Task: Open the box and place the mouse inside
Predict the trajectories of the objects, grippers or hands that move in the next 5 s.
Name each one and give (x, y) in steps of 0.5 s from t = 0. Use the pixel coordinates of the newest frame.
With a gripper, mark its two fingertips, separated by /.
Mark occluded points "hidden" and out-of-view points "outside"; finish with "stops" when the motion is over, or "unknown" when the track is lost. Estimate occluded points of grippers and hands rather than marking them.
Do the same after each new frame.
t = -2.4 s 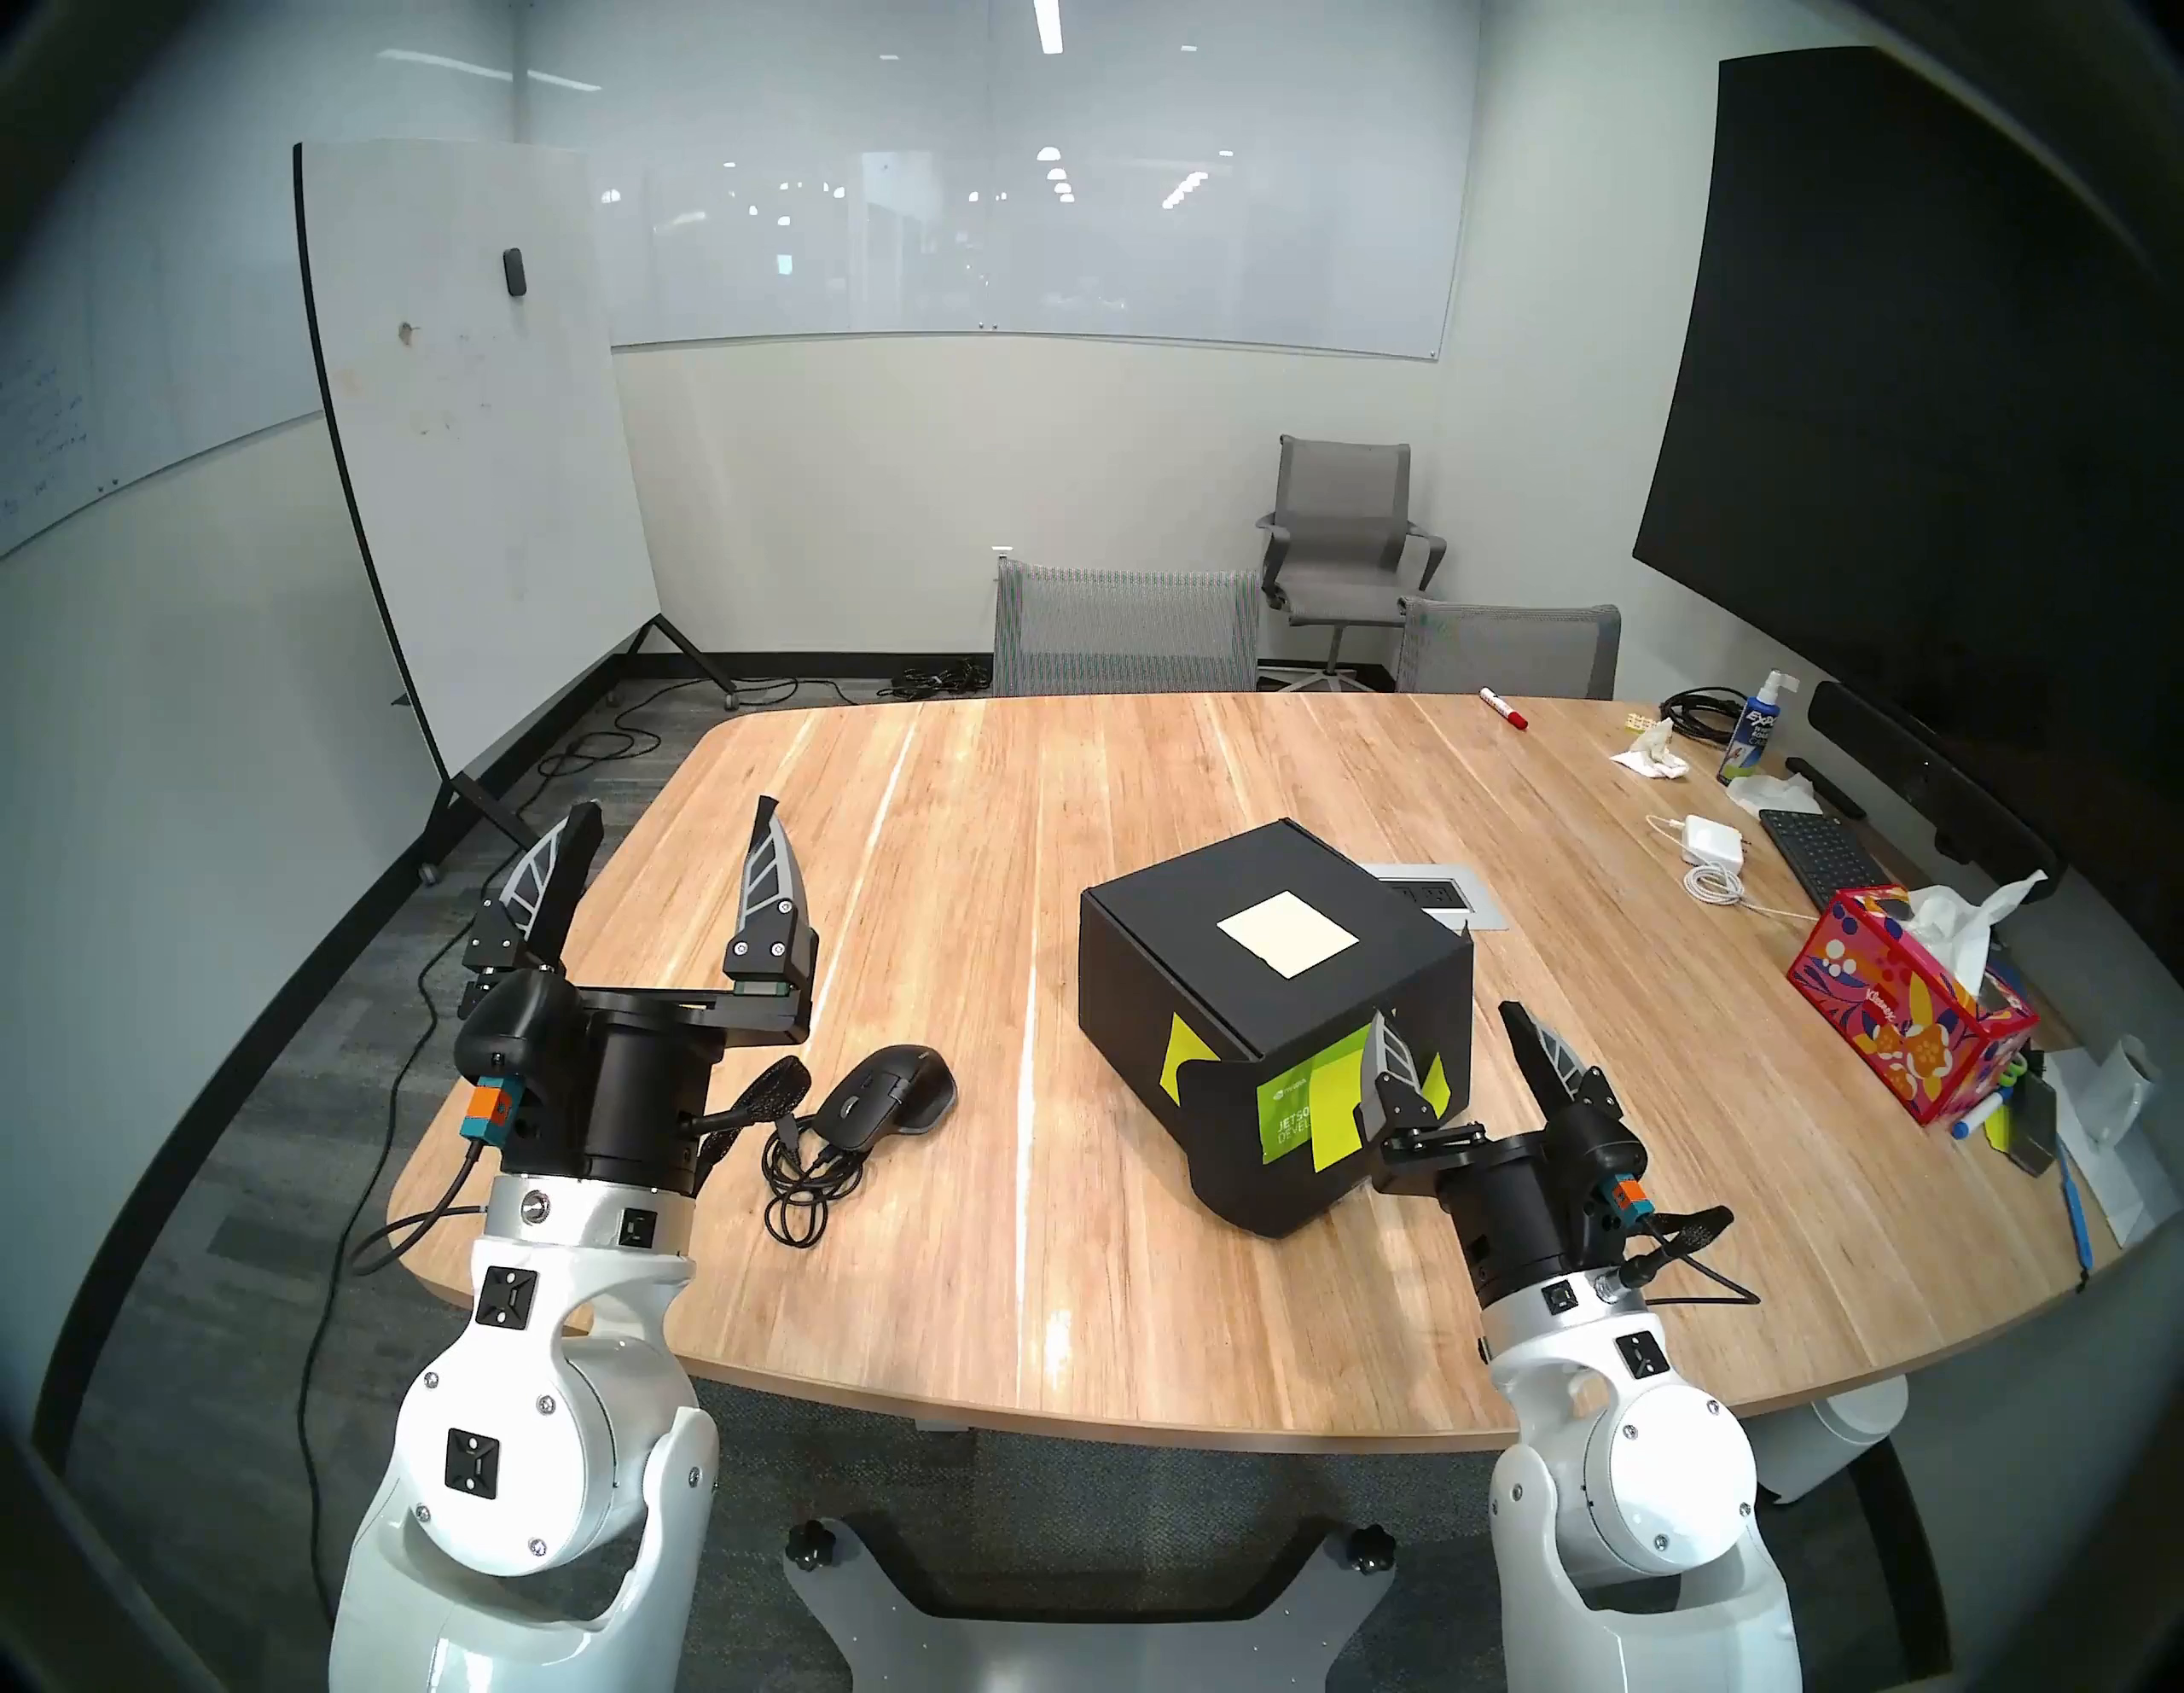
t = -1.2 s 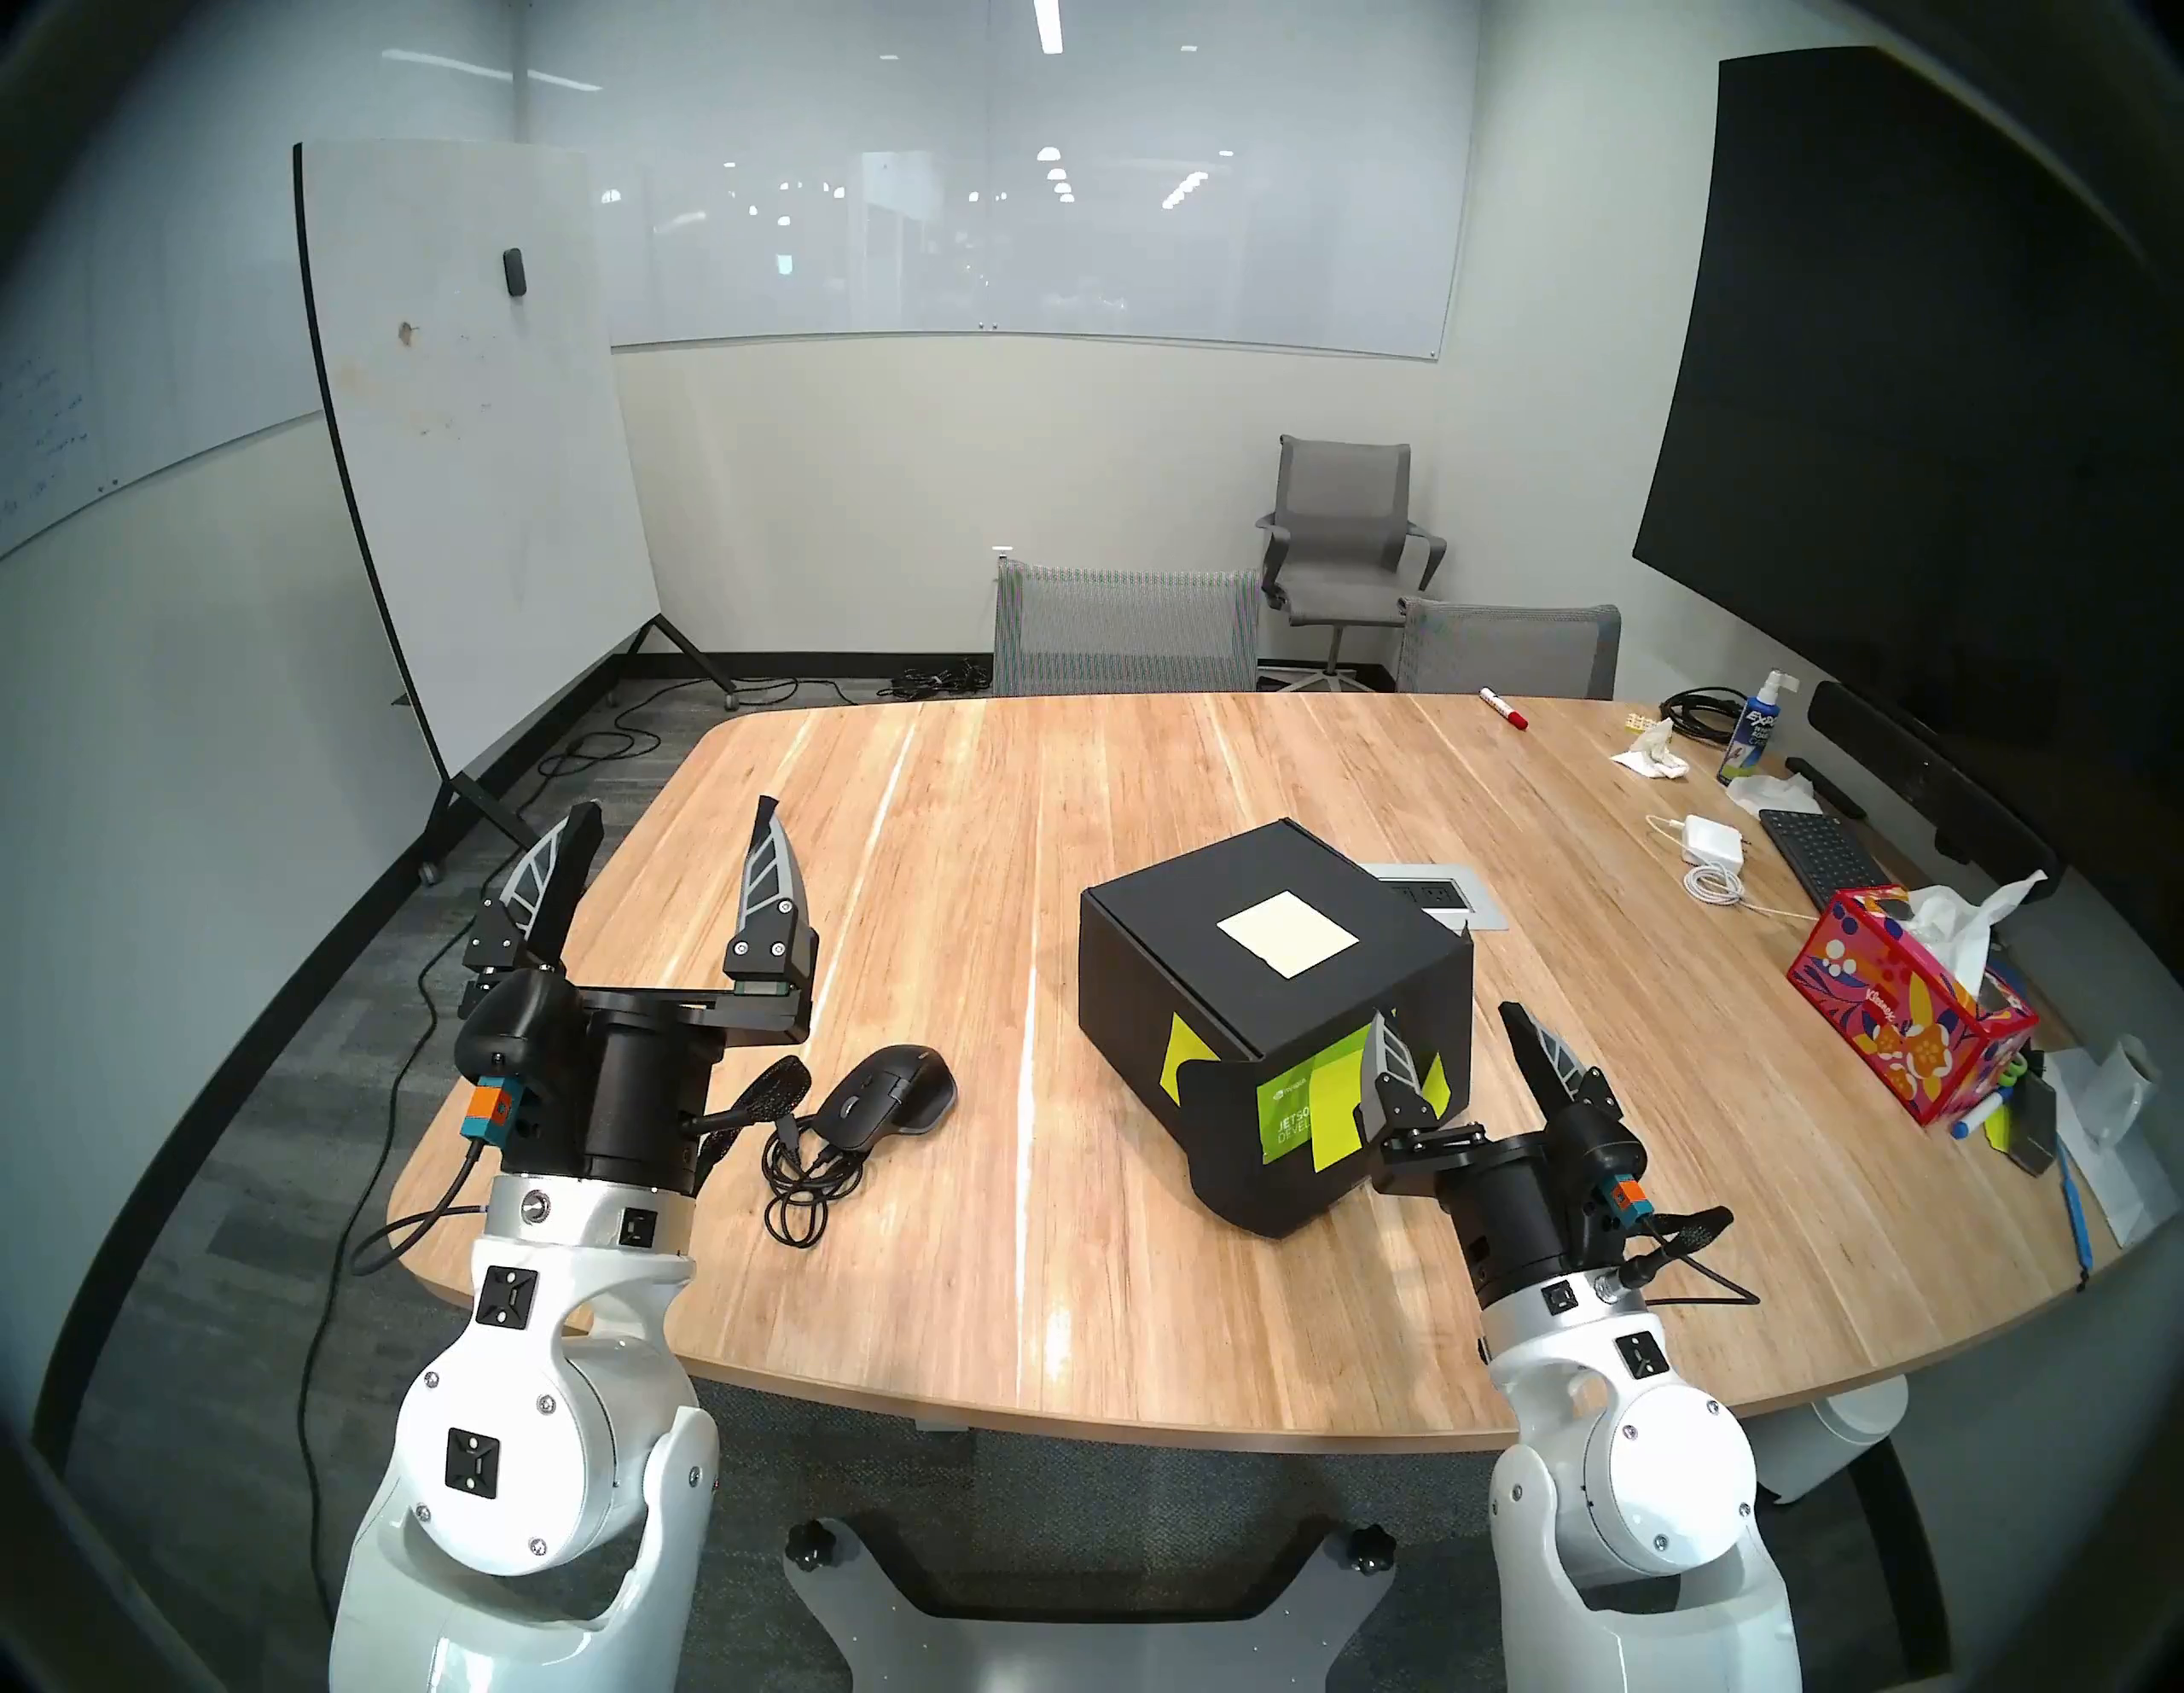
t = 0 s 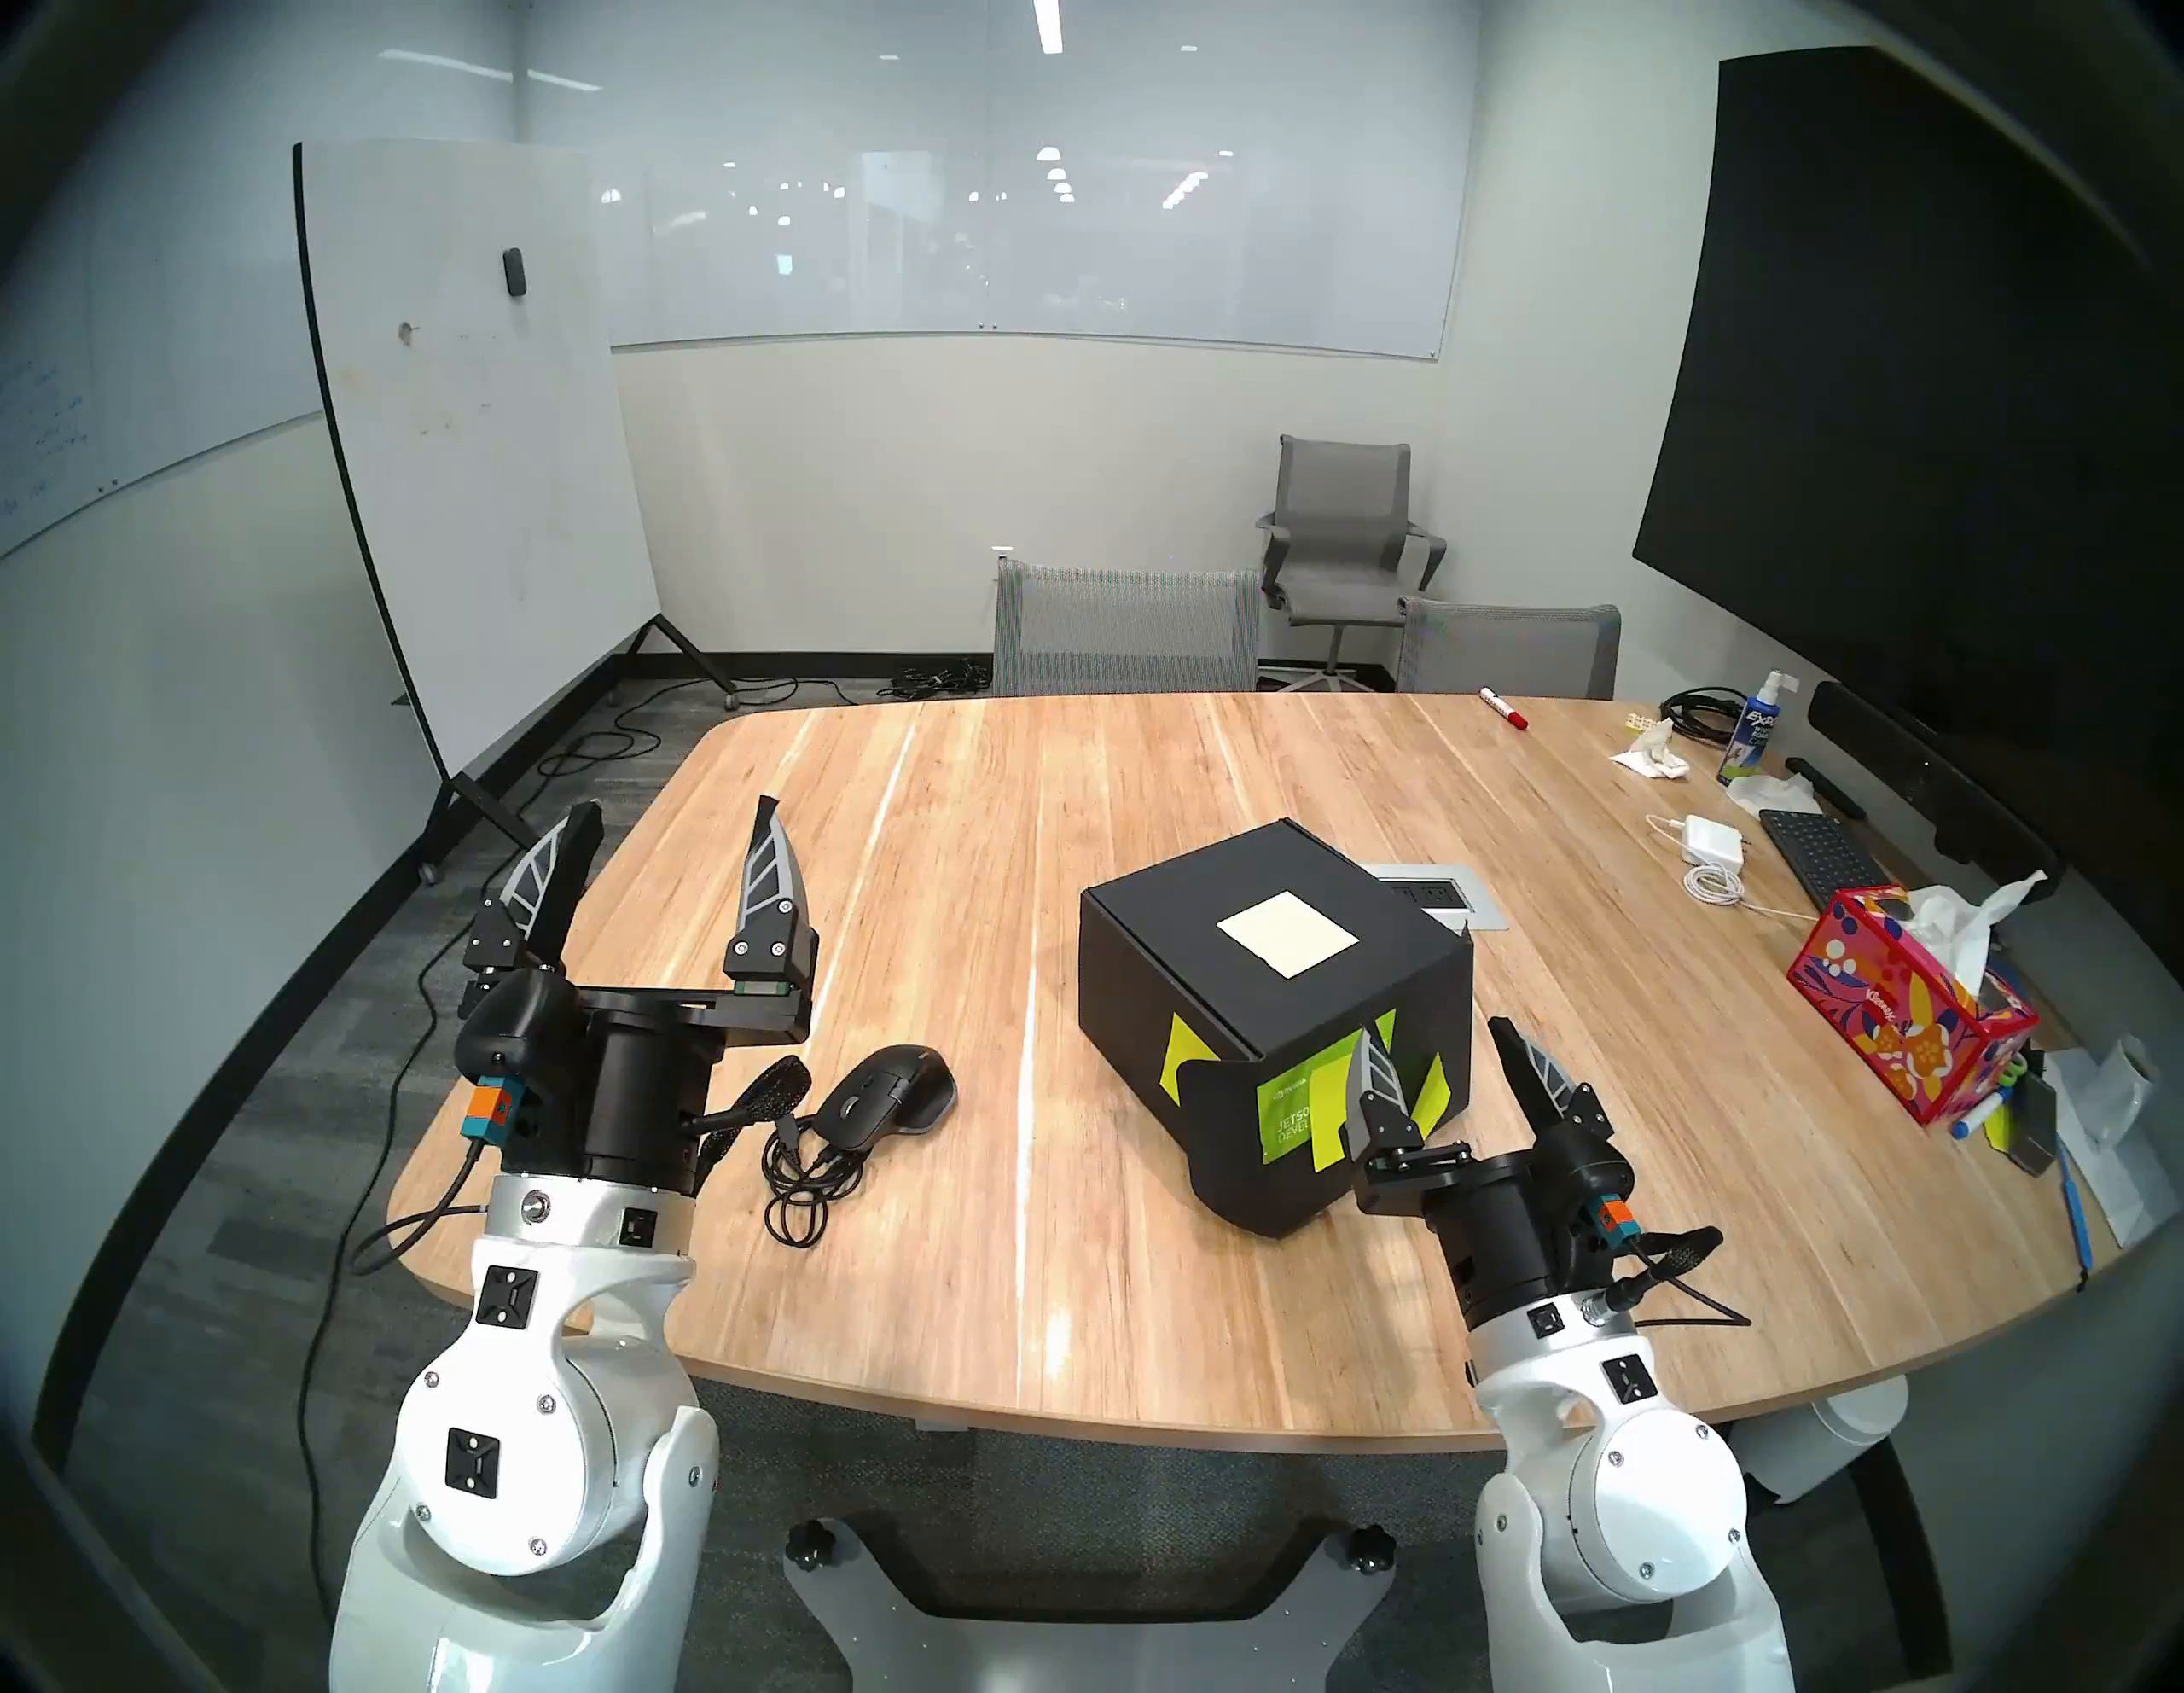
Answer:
robot's right gripper: (1485, 1019)/(1368, 1021) (1481, 1039)/(1360, 1041) (1478, 1085)/(1354, 1085) (1530, 1149)/(1401, 1148) (1596, 1231)/(1461, 1232) (1664, 1315)/(1525, 1317) (1672, 1372)/(1539, 1379) (1672, 1368)/(1541, 1374) (1671, 1366)/(1540, 1372) (1663, 1365)/(1529, 1378) (1653, 1350)/(1521, 1373)

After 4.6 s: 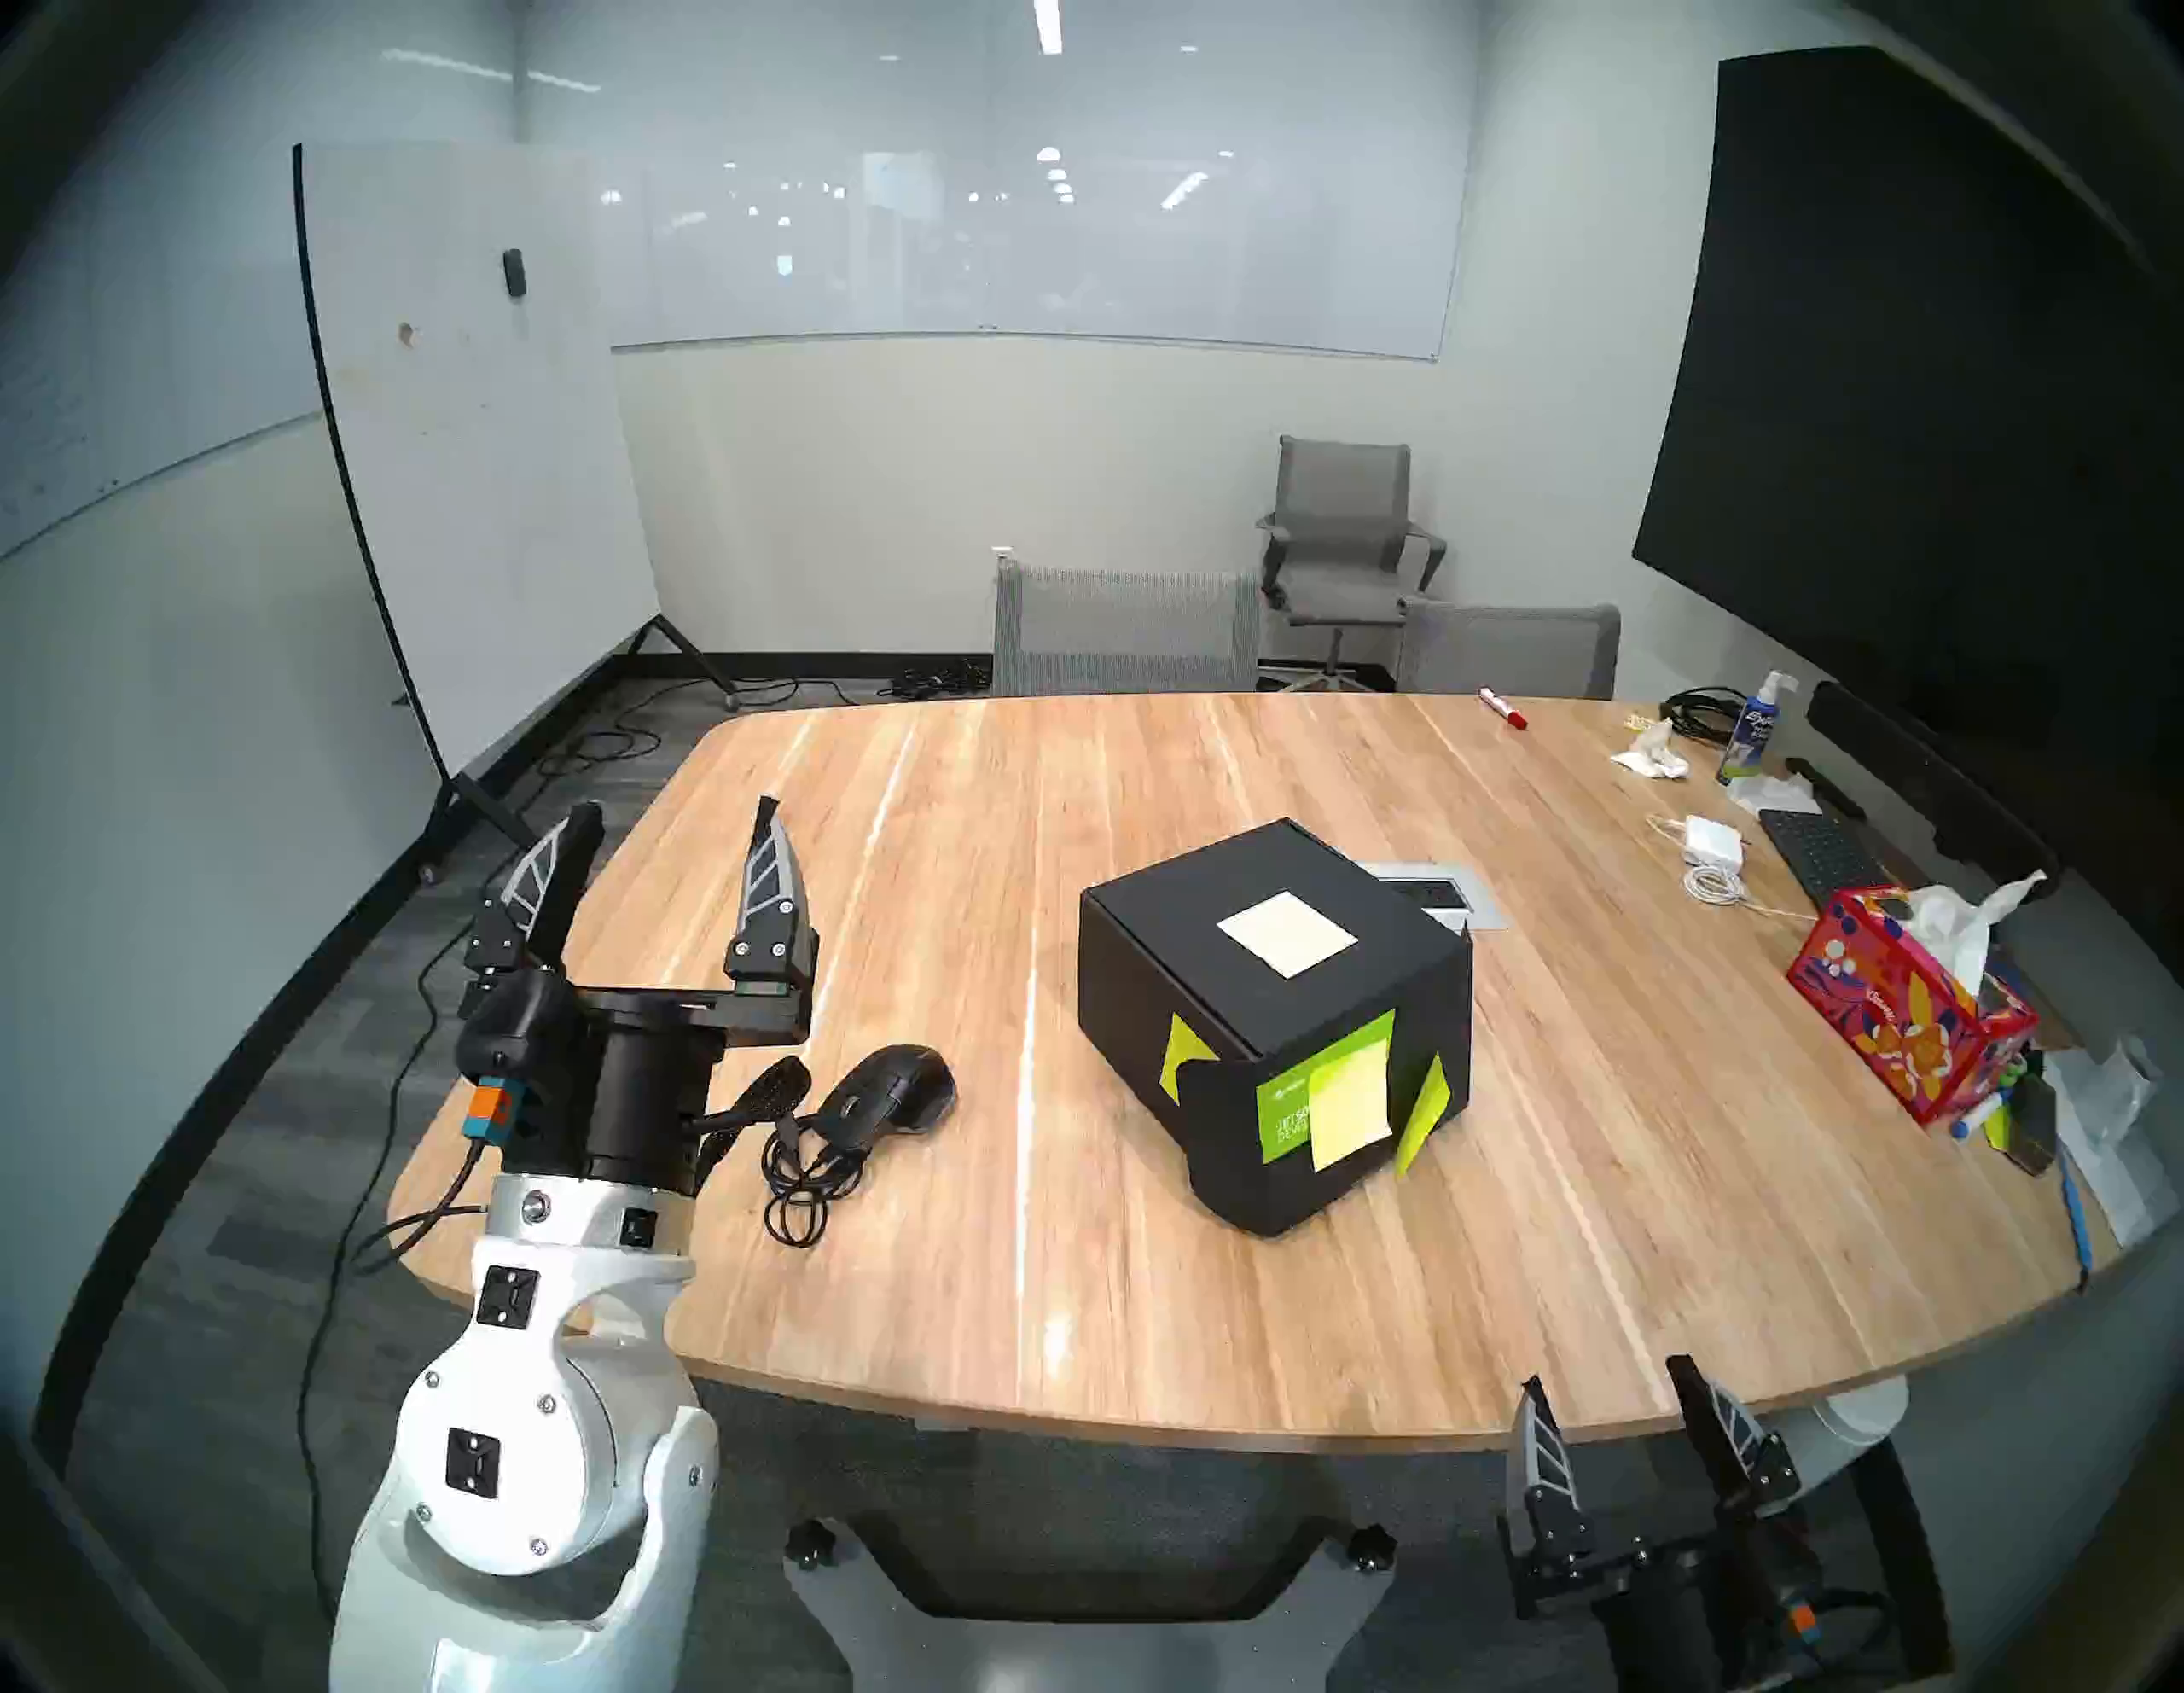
robot's right gripper: (1663, 1361)/(1528, 1377) (1649, 1353)/(1518, 1378) (1643, 1370)/(1517, 1401) (1602, 1385)/(1477, 1429) (1597, 1386)/(1469, 1432) (1605, 1392)/(1477, 1438) (1612, 1397)/(1483, 1442) stops

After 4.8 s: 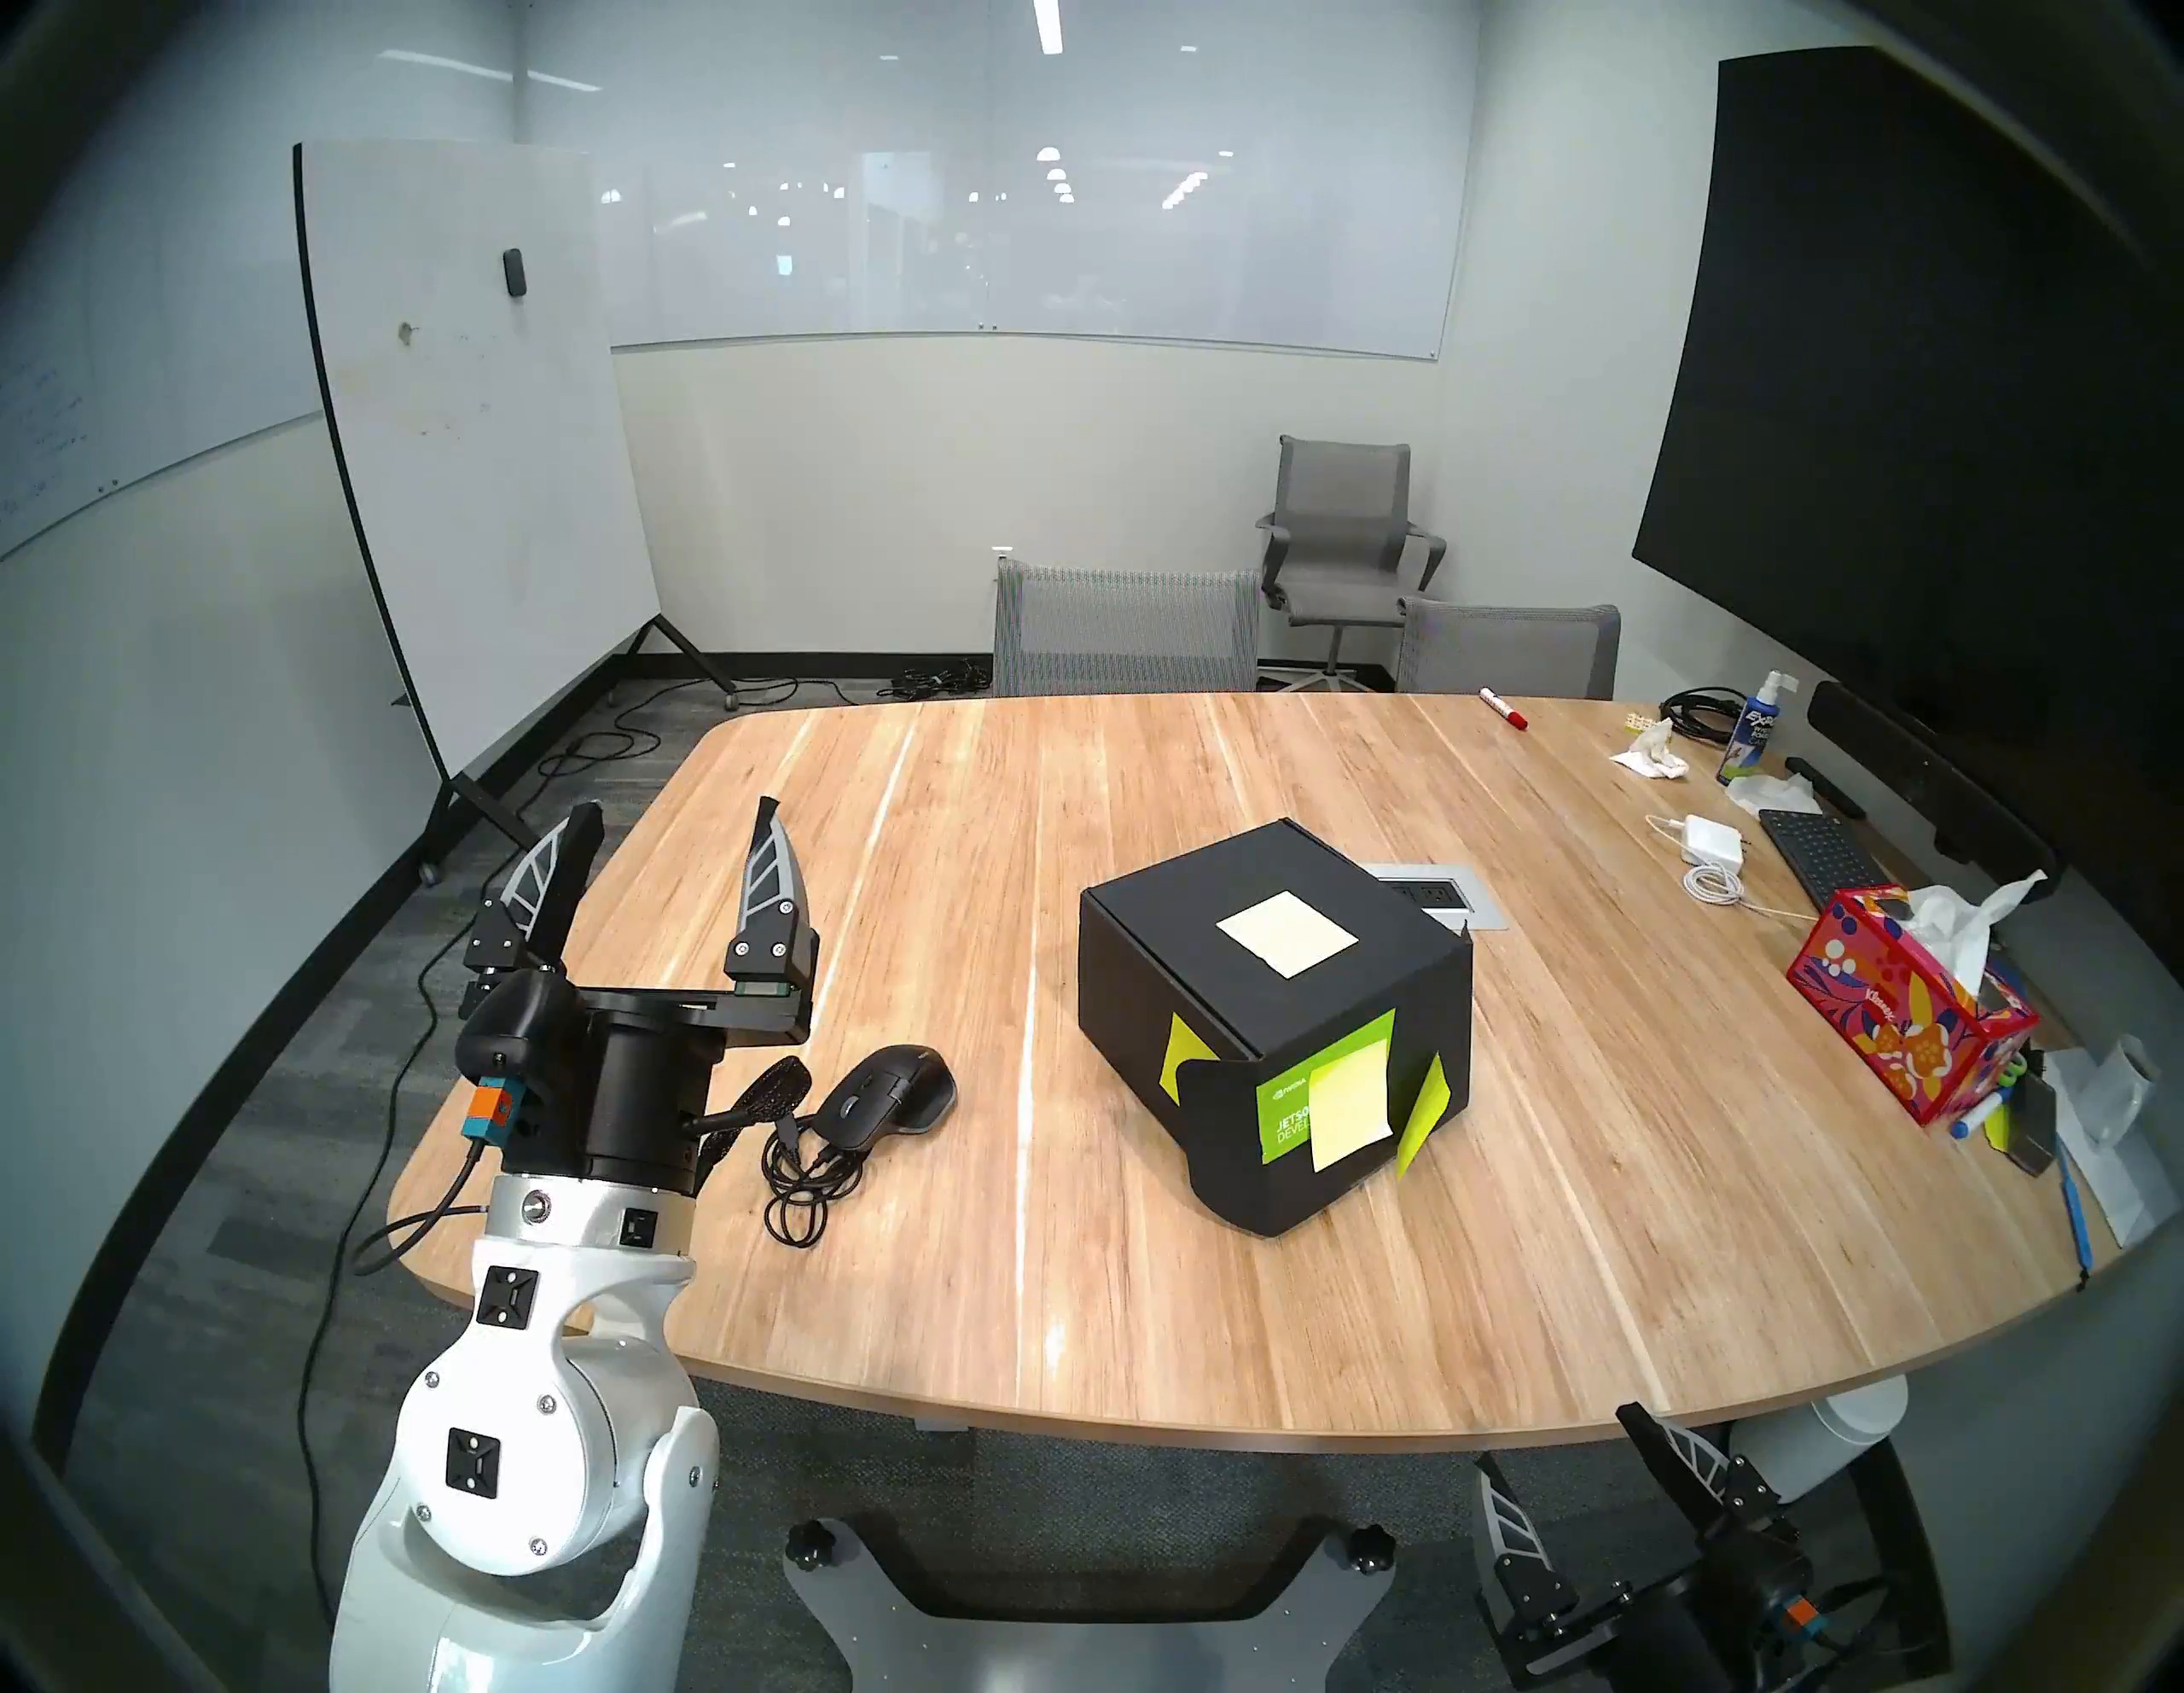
robot's right gripper: (1613, 1410)/(1483, 1454) (1678, 1411)/(1550, 1462) (1811, 1410)/(1694, 1473) outside outside outside/(1878, 1396) (1914, 1323)/(1864, 1392) (1918, 1310)/(1868, 1386) stops

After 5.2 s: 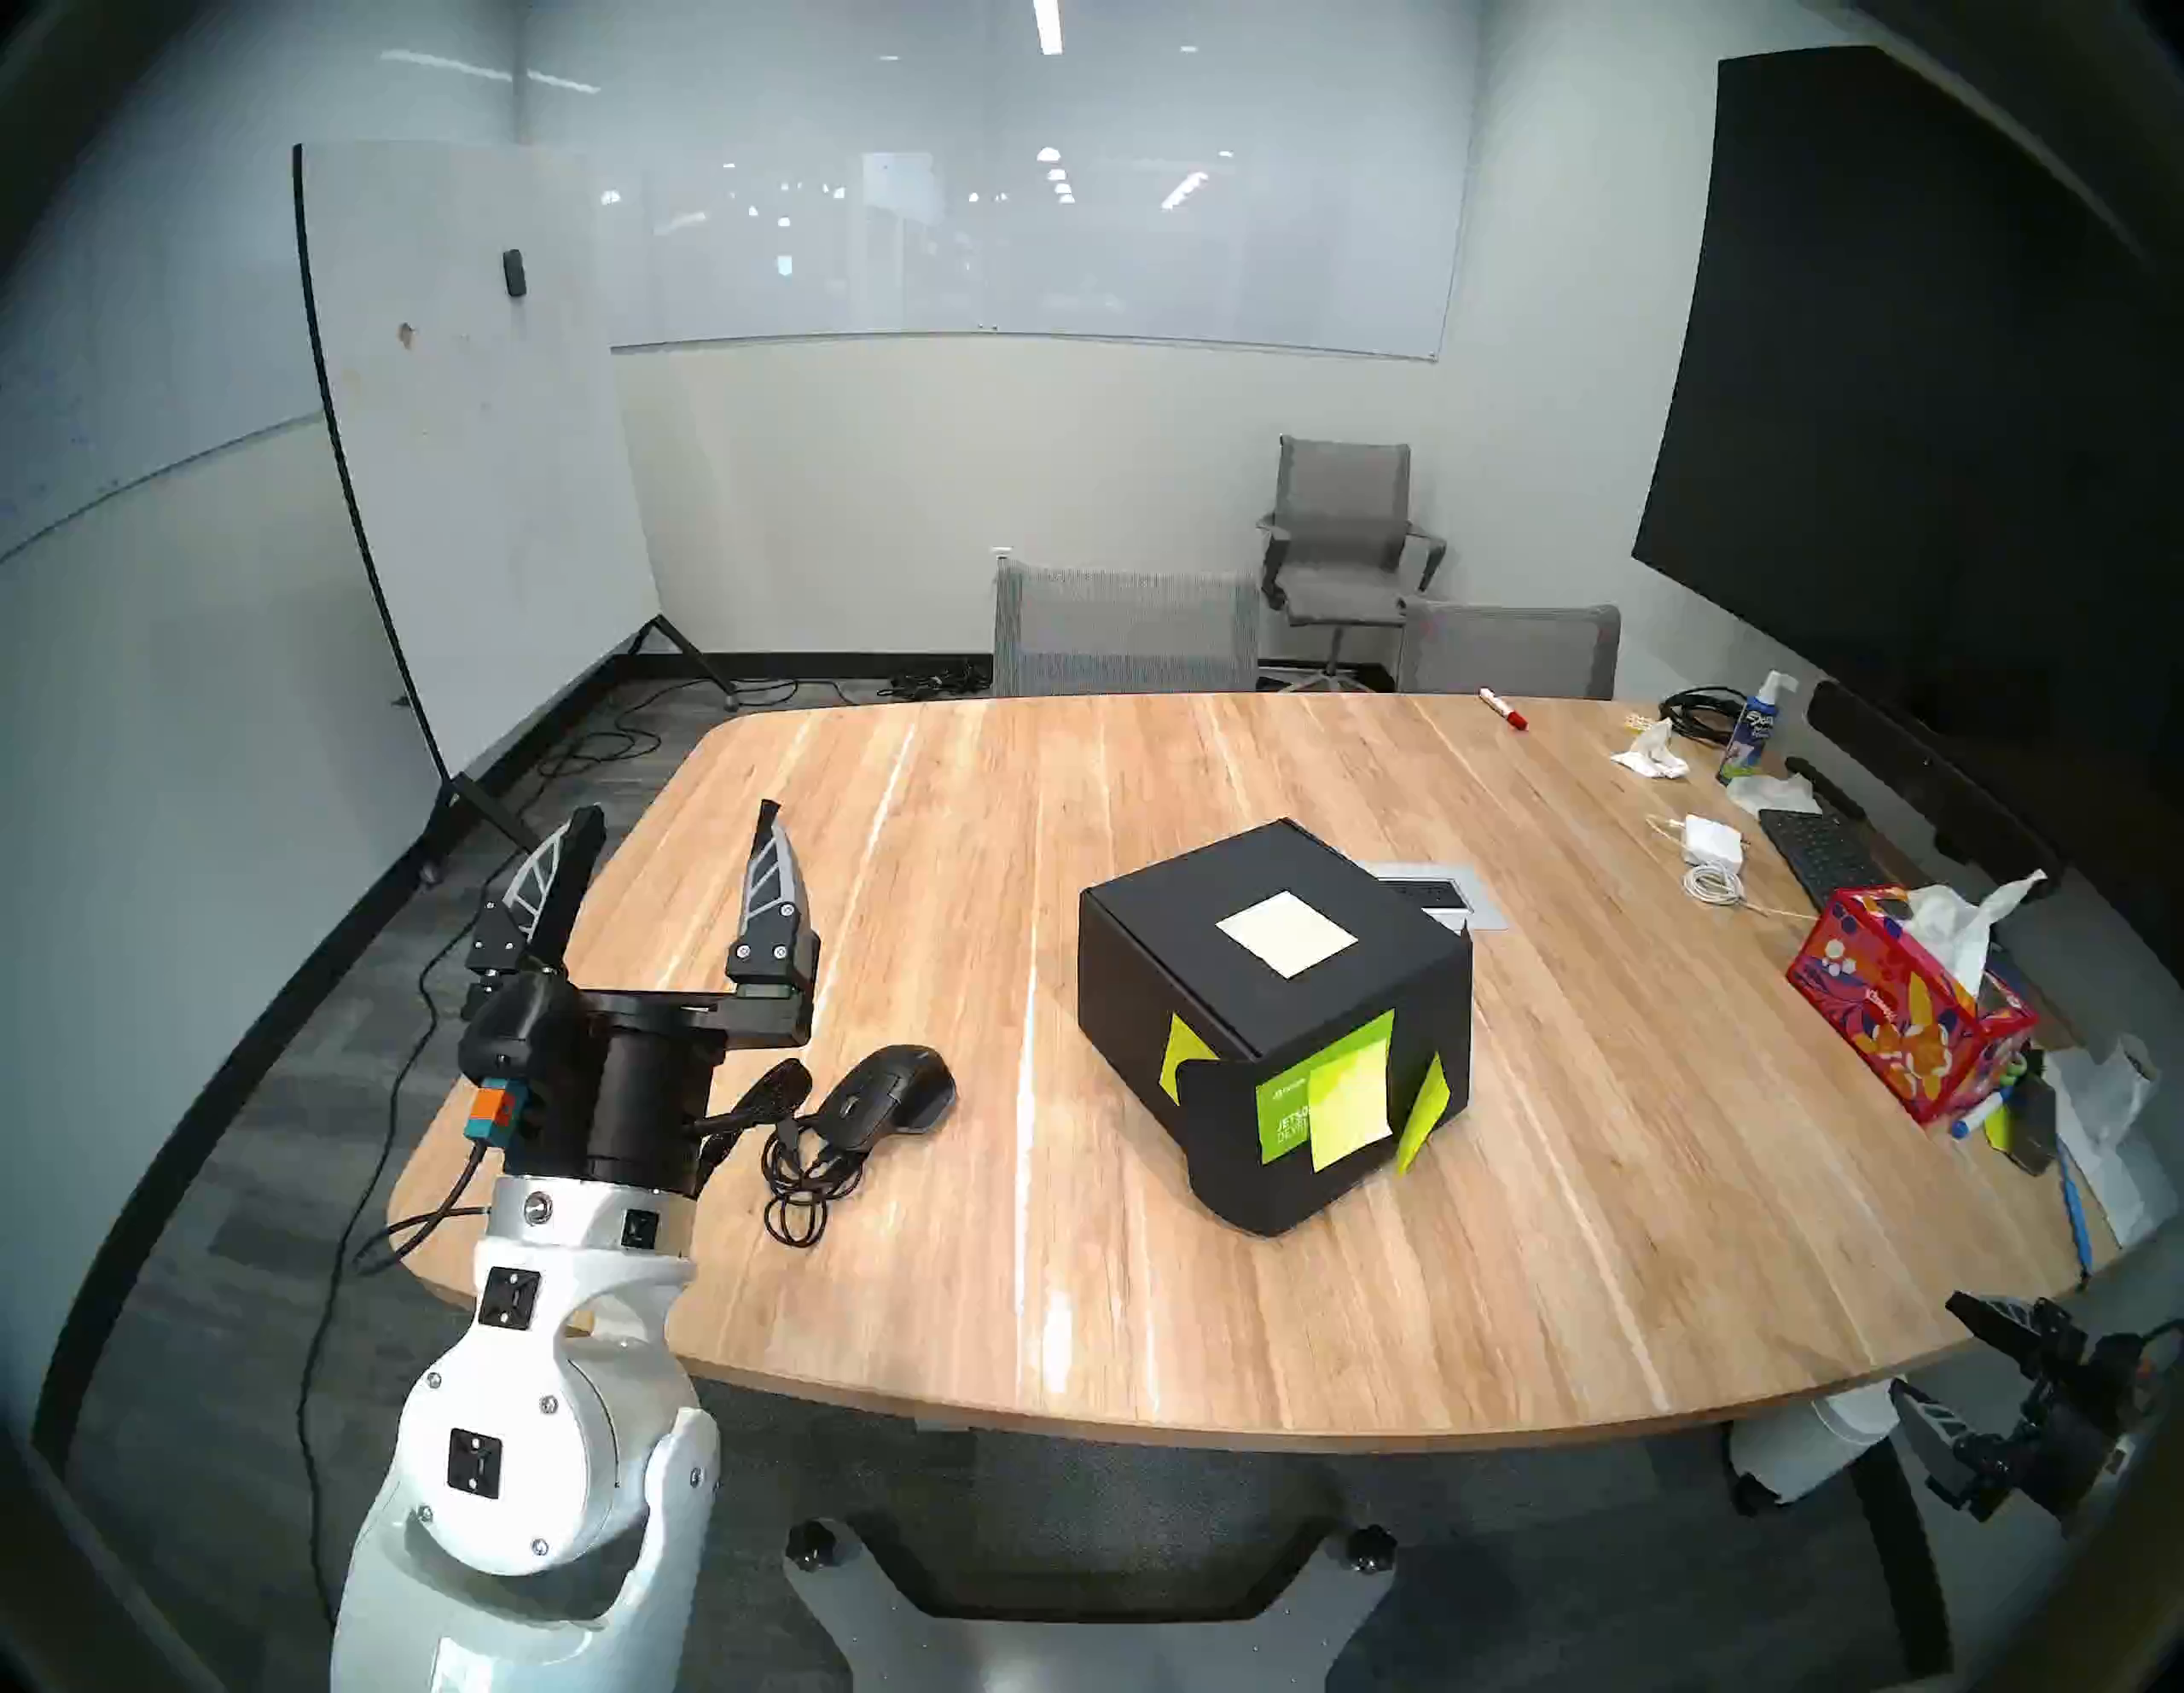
robot's left gripper: (603, 802)/(762, 800) (640, 835)/(781, 838) (625, 713)/(773, 724) (587, 680)/(735, 698) (616, 696)/(764, 740) (634, 752)/(772, 795) (633, 771)/(767, 810) (631, 781)/(763, 817) (631, 779)/(762, 816) (707, 825)/(822, 874) (743, 871)/(845, 922)

